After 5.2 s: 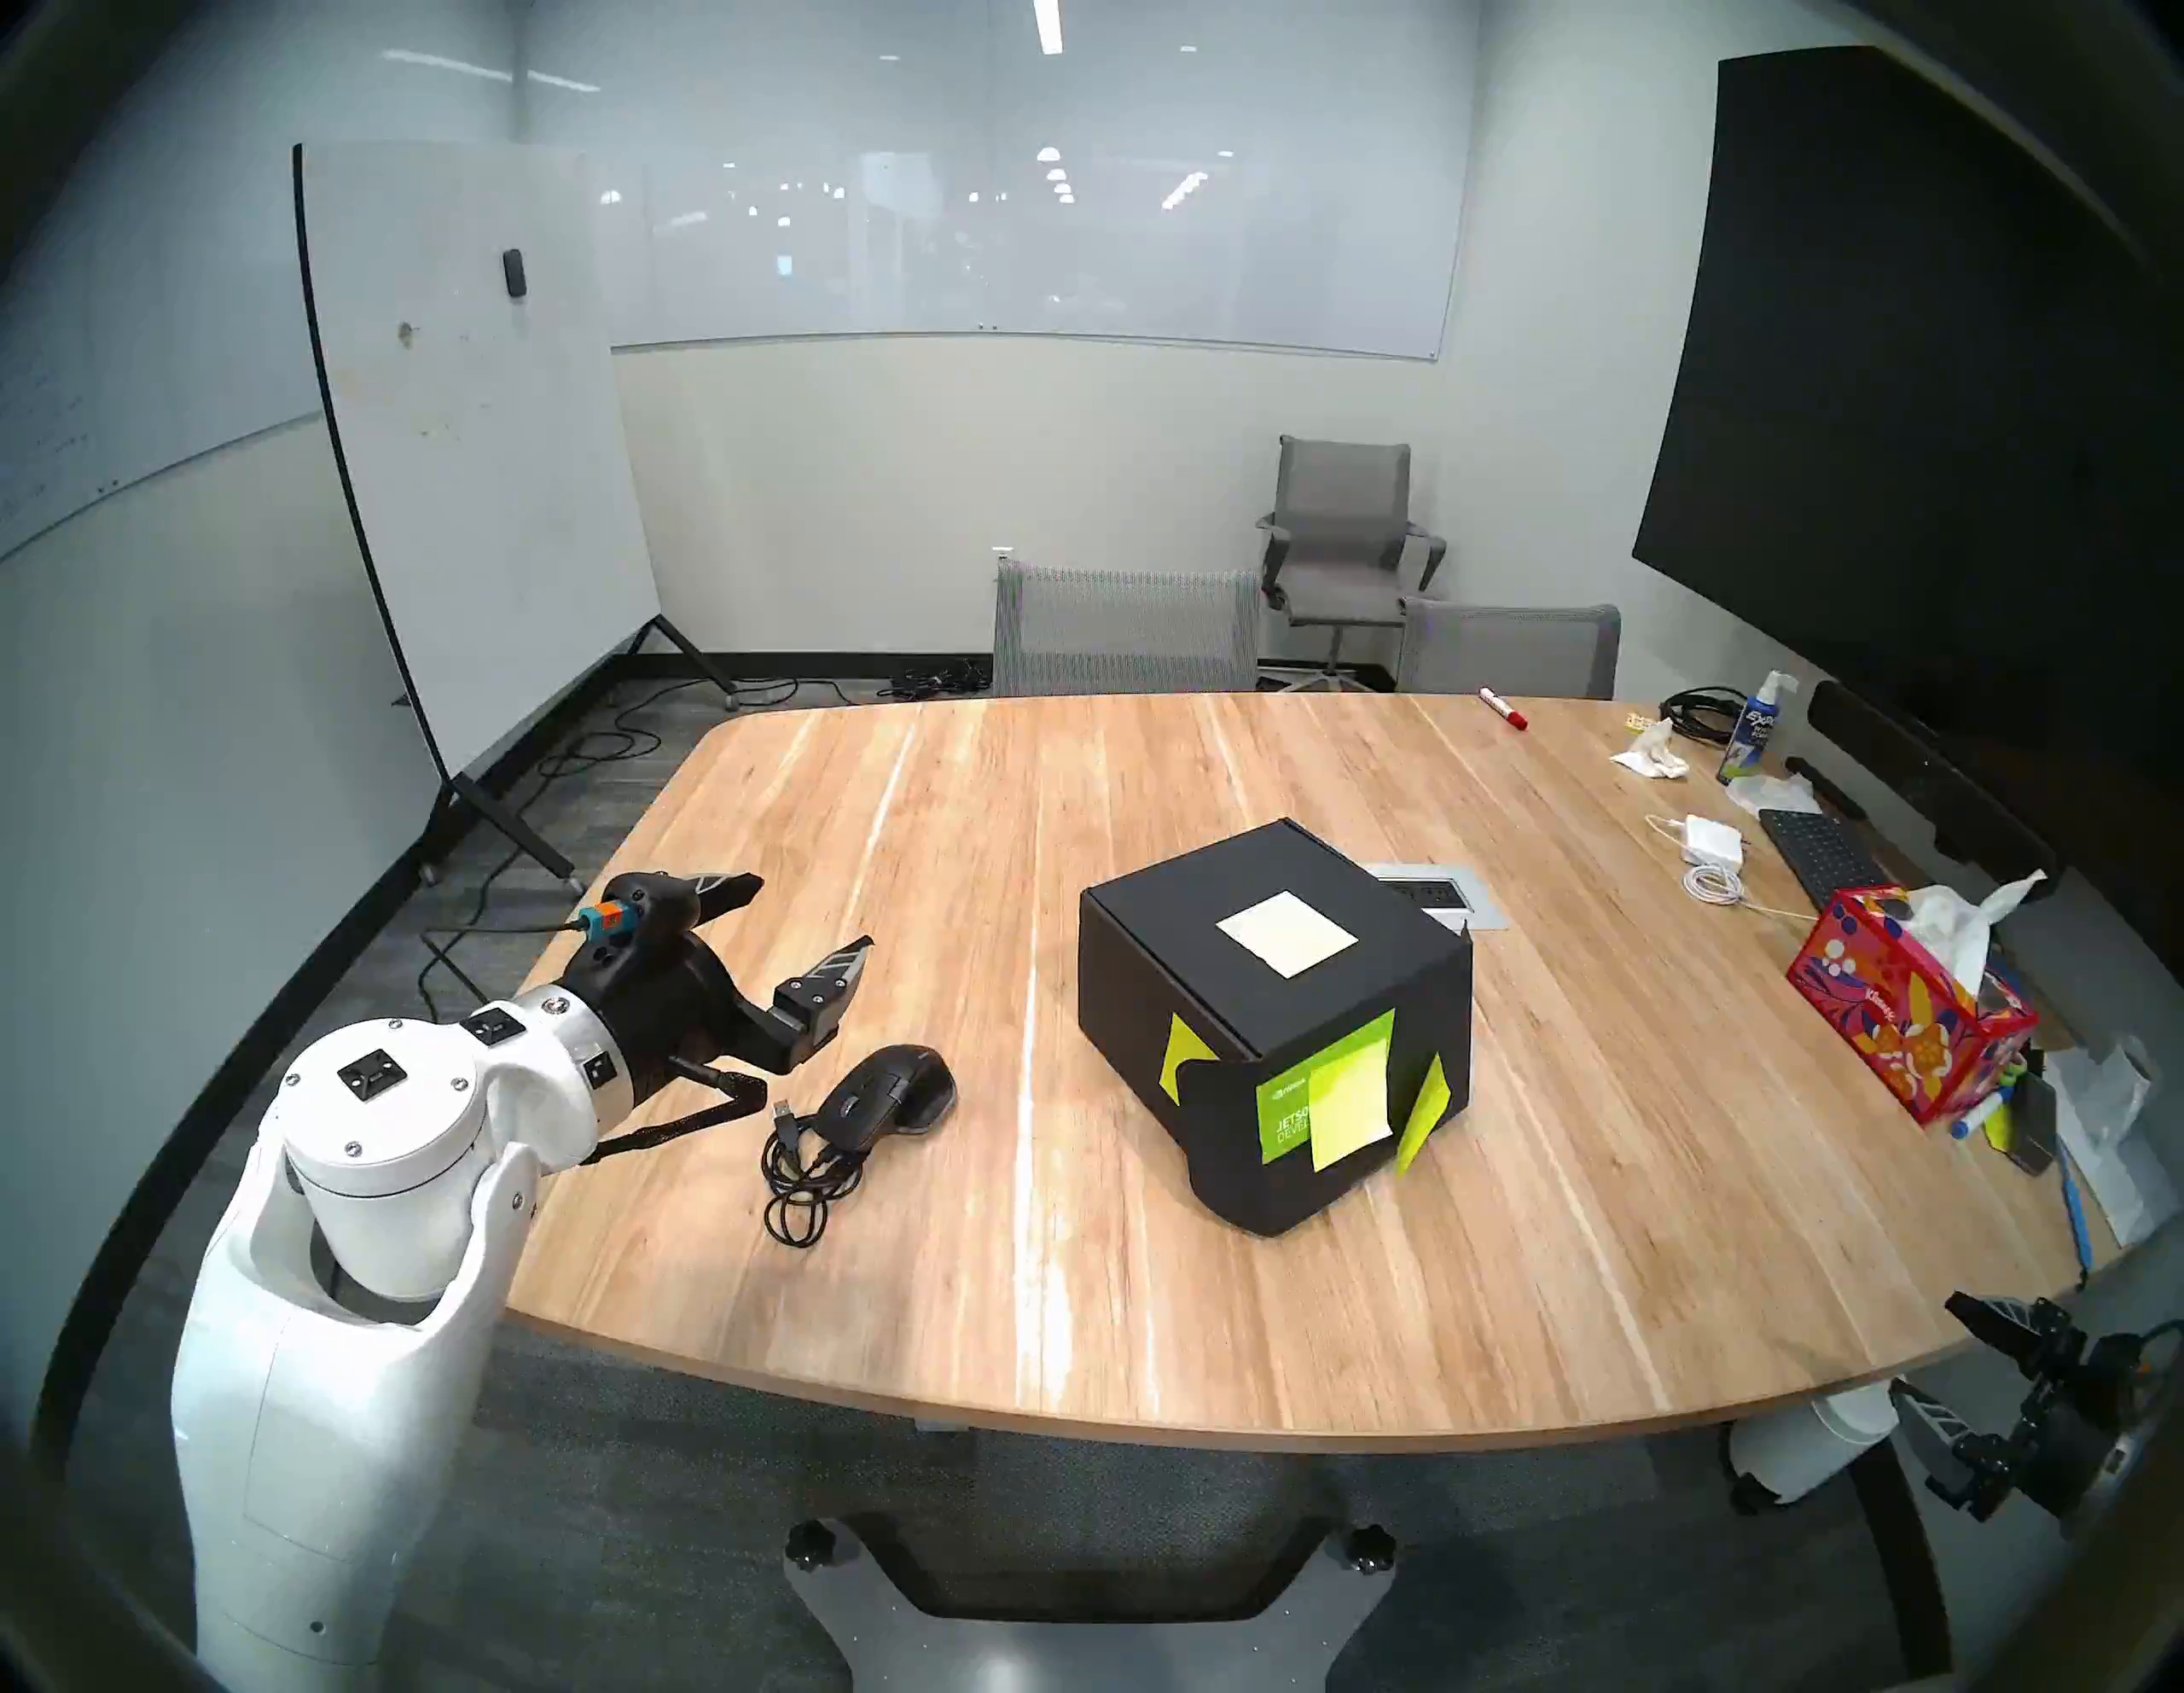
robot's left gripper: (765, 878)/(864, 932) (803, 897)/(892, 962) (849, 919)/(929, 992) (874, 963)/(950, 1047) (897, 1009)/(969, 1107) (903, 1025)/(974, 1126) (901, 1022)/(974, 1122) (913, 1037)/(980, 1140) (949, 1071)/(1014, 1175) (992, 1090)/(1059, 1192) (1033, 1097)/(1103, 1197)

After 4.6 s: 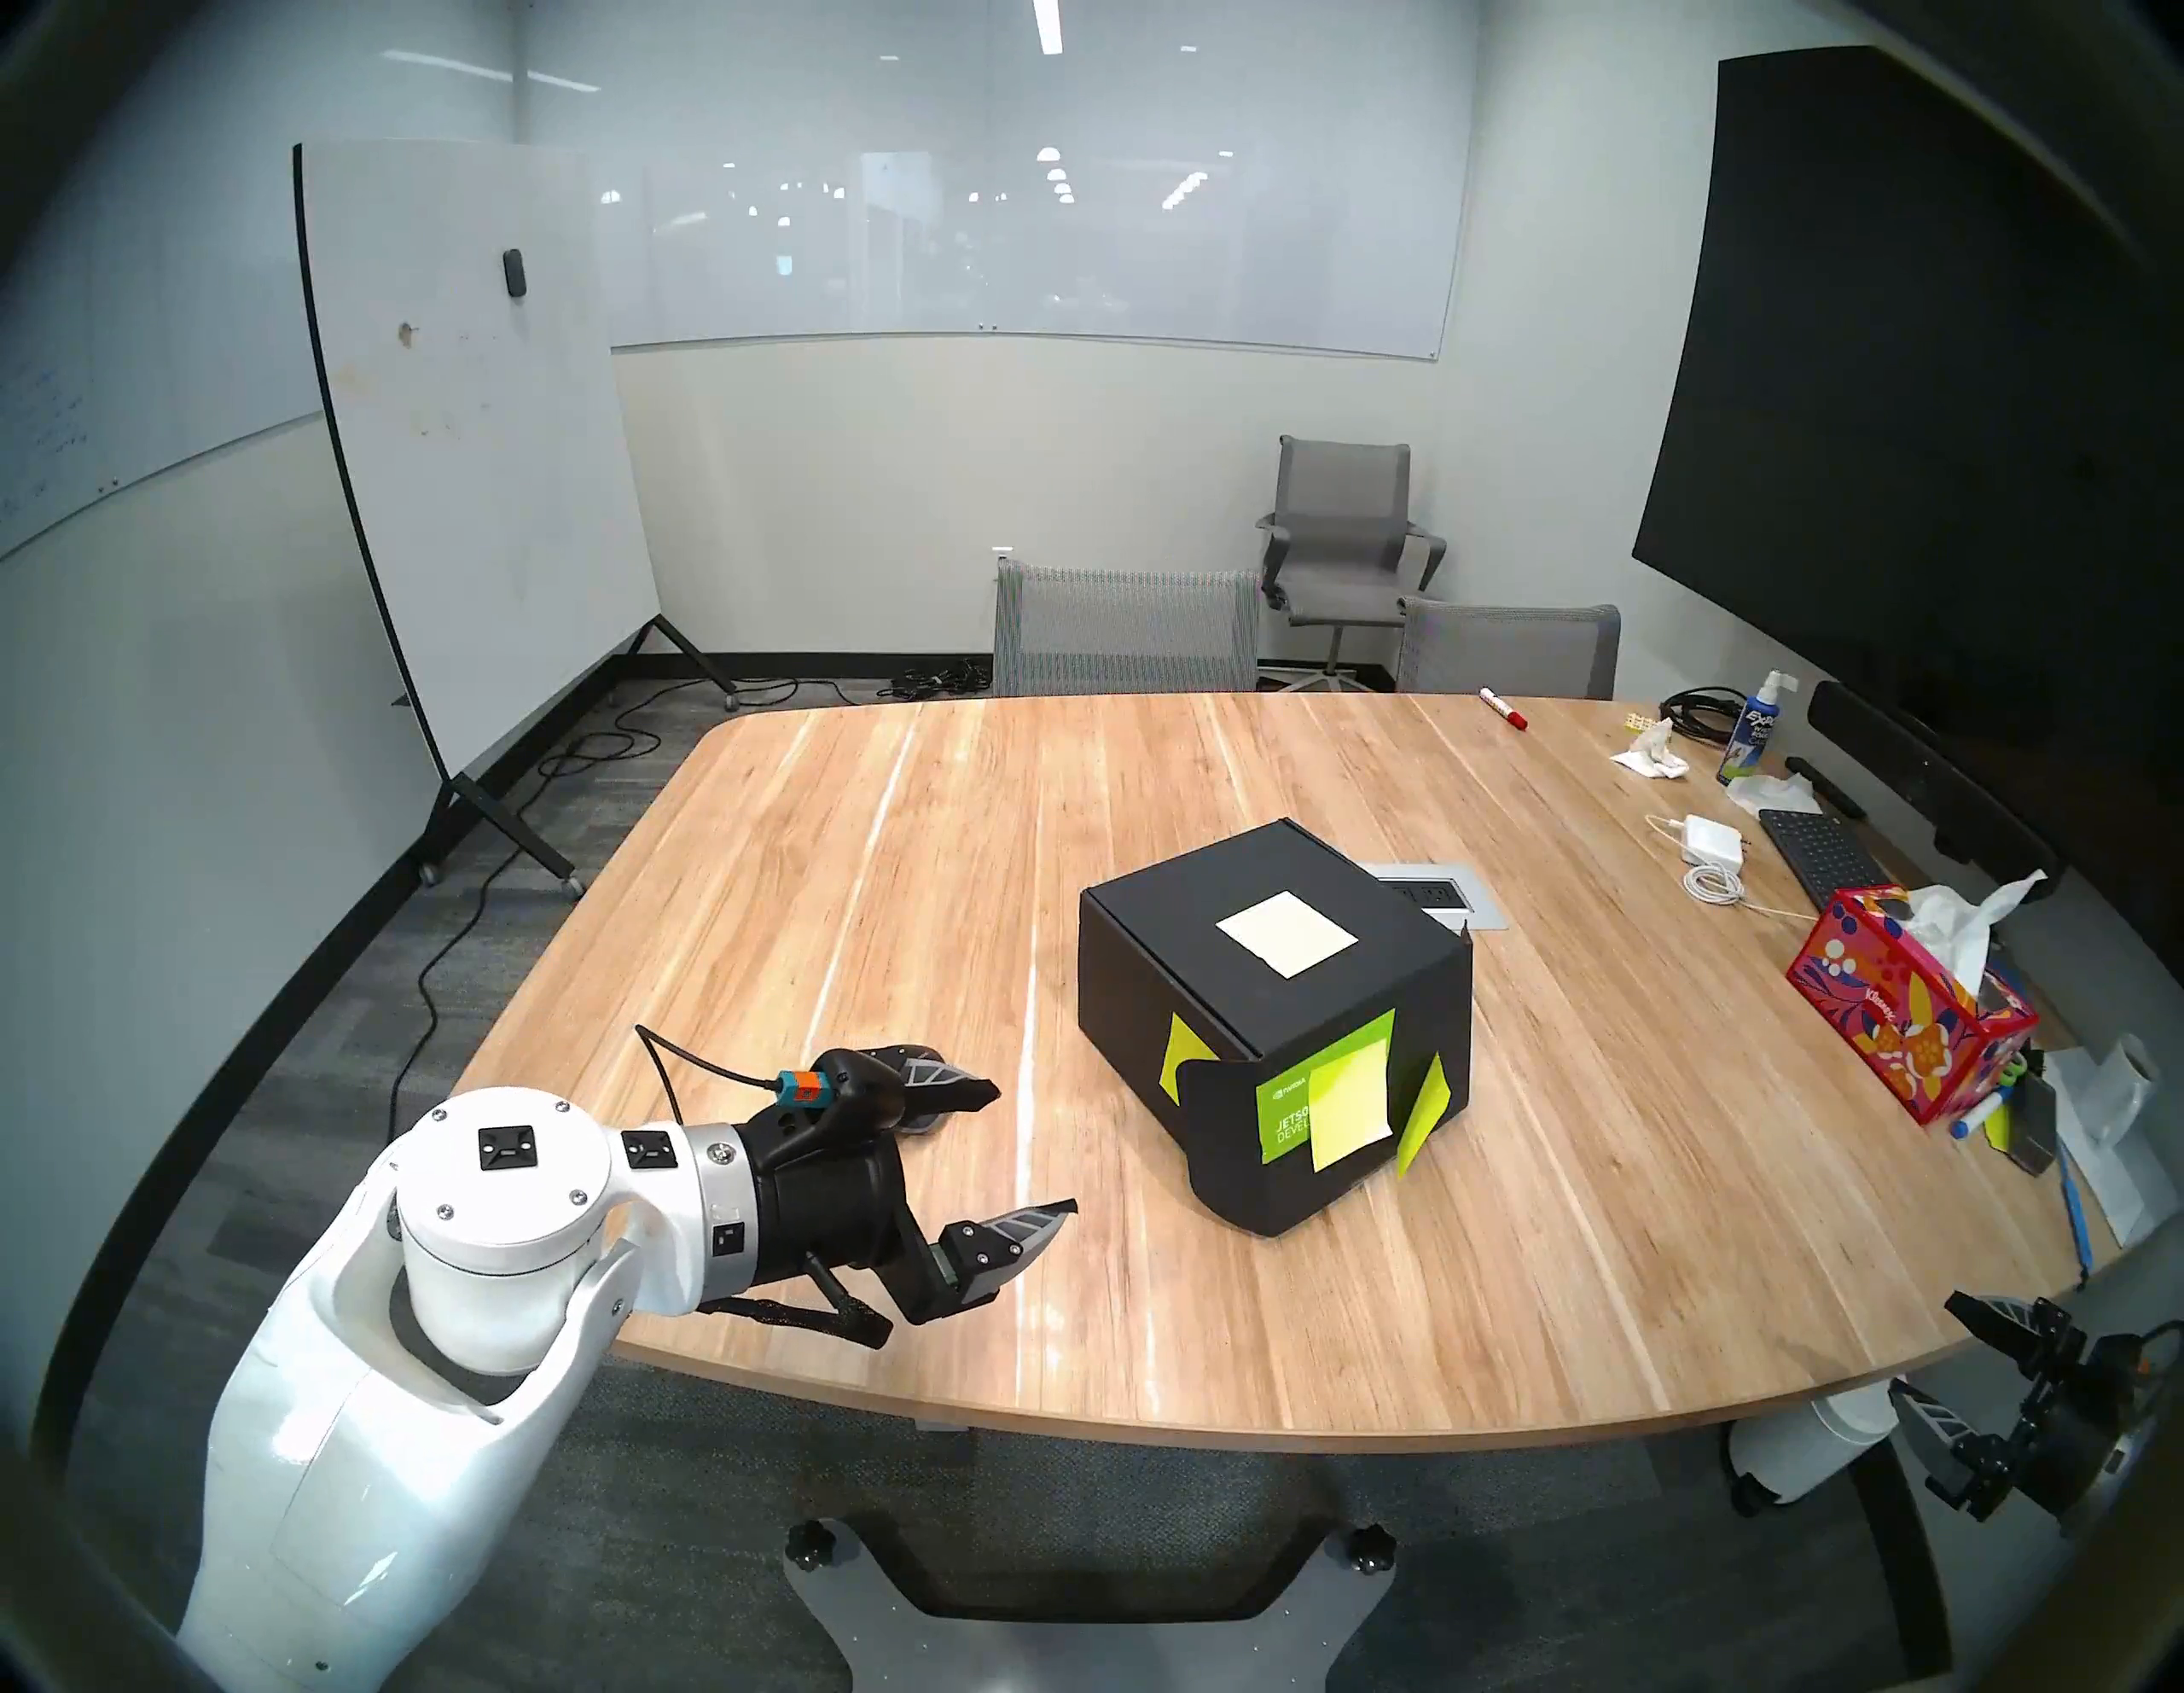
robot's left gripper: (1002, 1092)/(1070, 1194) (1038, 1097)/(1110, 1197) (1065, 1104)/(1136, 1201) (1083, 1101)/(1158, 1194) (1097, 1103)/(1173, 1193) (1115, 1122)/(1194, 1212) (1140, 1140)/(1220, 1231) (1161, 1148)/(1242, 1235) (1179, 1121)/(1259, 1199) stops

